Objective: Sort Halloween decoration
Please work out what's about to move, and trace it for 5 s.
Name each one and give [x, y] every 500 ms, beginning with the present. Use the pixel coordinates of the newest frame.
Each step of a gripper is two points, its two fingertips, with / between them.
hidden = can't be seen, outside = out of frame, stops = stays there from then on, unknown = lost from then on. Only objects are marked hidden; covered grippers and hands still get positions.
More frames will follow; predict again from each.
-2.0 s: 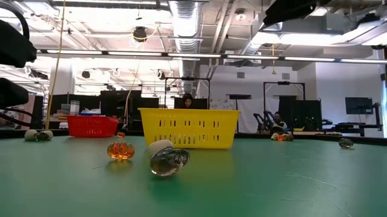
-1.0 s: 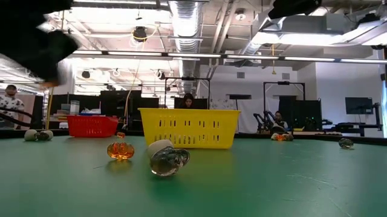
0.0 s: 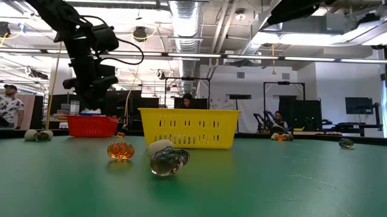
white ball: [48, 135] [48, 135] [48, 135] [49, 135] [51, 135] hidden [54, 136] [106, 118] [157, 101] hidden hidden
robot's left gripper: [96, 109]/[103, 110] [71, 103]/[73, 99] [45, 112]/[50, 112] [40, 128]/[48, 128] [39, 138]/[47, 139] [43, 138]/[51, 138] [48, 138]/[50, 138] [119, 106]/[120, 103] [163, 101]/[164, 97] [173, 95]/[175, 86] [50, 99]/[26, 92]

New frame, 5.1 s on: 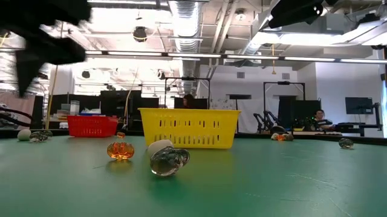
robot's left gripper: [14, 93]/outside outside outside outside outside outside outside outside outside outside [378, 66]/outside
robot's right gripper: [273, 15]/[270, 26] [270, 22]/[267, 31] [271, 23]/[268, 32] [271, 23]/[268, 32] [271, 23]/[268, 32] outside/[288, 16] outside outside outside outside outside

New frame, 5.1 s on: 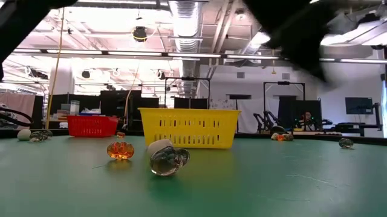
white ball: [275, 137] [275, 137] [275, 137] [275, 137] [276, 137] [273, 136] [271, 136] [271, 136] [257, 132] [230, 115] [205, 95]
robot's left gripper: [320, 79]/[329, 85] [168, 58]/[162, 65] [147, 38]/[146, 35] [126, 34]/[126, 30] [123, 40]/[120, 37] [122, 47]/[119, 44] stops
robot's right gripper: outside outside [281, 67]/[292, 67] [279, 111]/[290, 111] [273, 137]/[284, 137] [267, 135]/[277, 136] [262, 134]/[273, 135] [264, 135]/[272, 136] [264, 137]/[269, 137] [217, 112]/[221, 115] [198, 89]/[201, 94]

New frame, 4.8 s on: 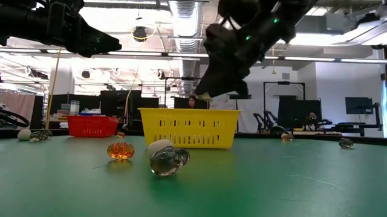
smoky translucent skull: [346, 143] [346, 143] [346, 143] [346, 143] [346, 143] [366, 143] [366, 143] [366, 143] [366, 143] hidden [357, 129]
robot's right gripper: [197, 92]/[201, 97] [199, 90]/[204, 97] [229, 94]/[236, 98] [285, 122]/[294, 121] [338, 127]/[346, 123] [349, 148]/[358, 145] [335, 138]/[344, 135] [371, 136]/[379, 130] [368, 154]/[375, 149] [367, 153]/[371, 150] [356, 140]/[358, 138]

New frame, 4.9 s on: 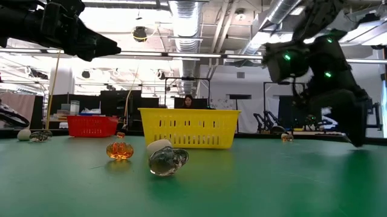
smoky translucent skull: [352, 138] [377, 93] hidden hidden hidden hidden hidden hidden hidden hidden hidden
robot's left gripper: [121, 50]/[117, 45] [121, 49]/[117, 44] [121, 49]/[117, 44] [122, 45]/[118, 40] [110, 54]/[96, 39] [53, 102]/[48, 99] [49, 122]/[43, 127] [33, 141]/[27, 146] [45, 137]/[42, 139] [44, 137]/[43, 138] [46, 127]/[46, 127]
robot's right gripper: [362, 147]/[364, 145] outside outside outside [312, 52]/[302, 55] [251, 51]/[248, 53] [264, 39]/[258, 45] [270, 34]/[263, 40] [271, 33]/[263, 40] [273, 37]/[266, 45] [273, 37]/[266, 44]

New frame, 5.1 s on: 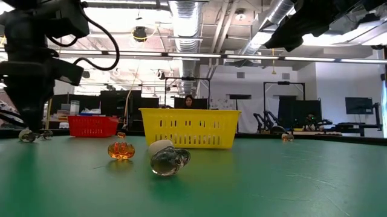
robot's left gripper: [35, 129]/[32, 128] [24, 140]/[18, 141] [30, 140]/[21, 141] [27, 140]/[22, 140] [56, 127]/[53, 124] [191, 26]/[187, 17] outside outside outside [349, 88]/[361, 97] [226, 54]/[223, 55]
robot's right gripper: [273, 37]/[266, 44] [276, 37]/[268, 45] [277, 36]/[269, 44] [277, 37]/[269, 45] [277, 33]/[269, 41] [281, 4]/[274, 17] outside outside outside outside outside

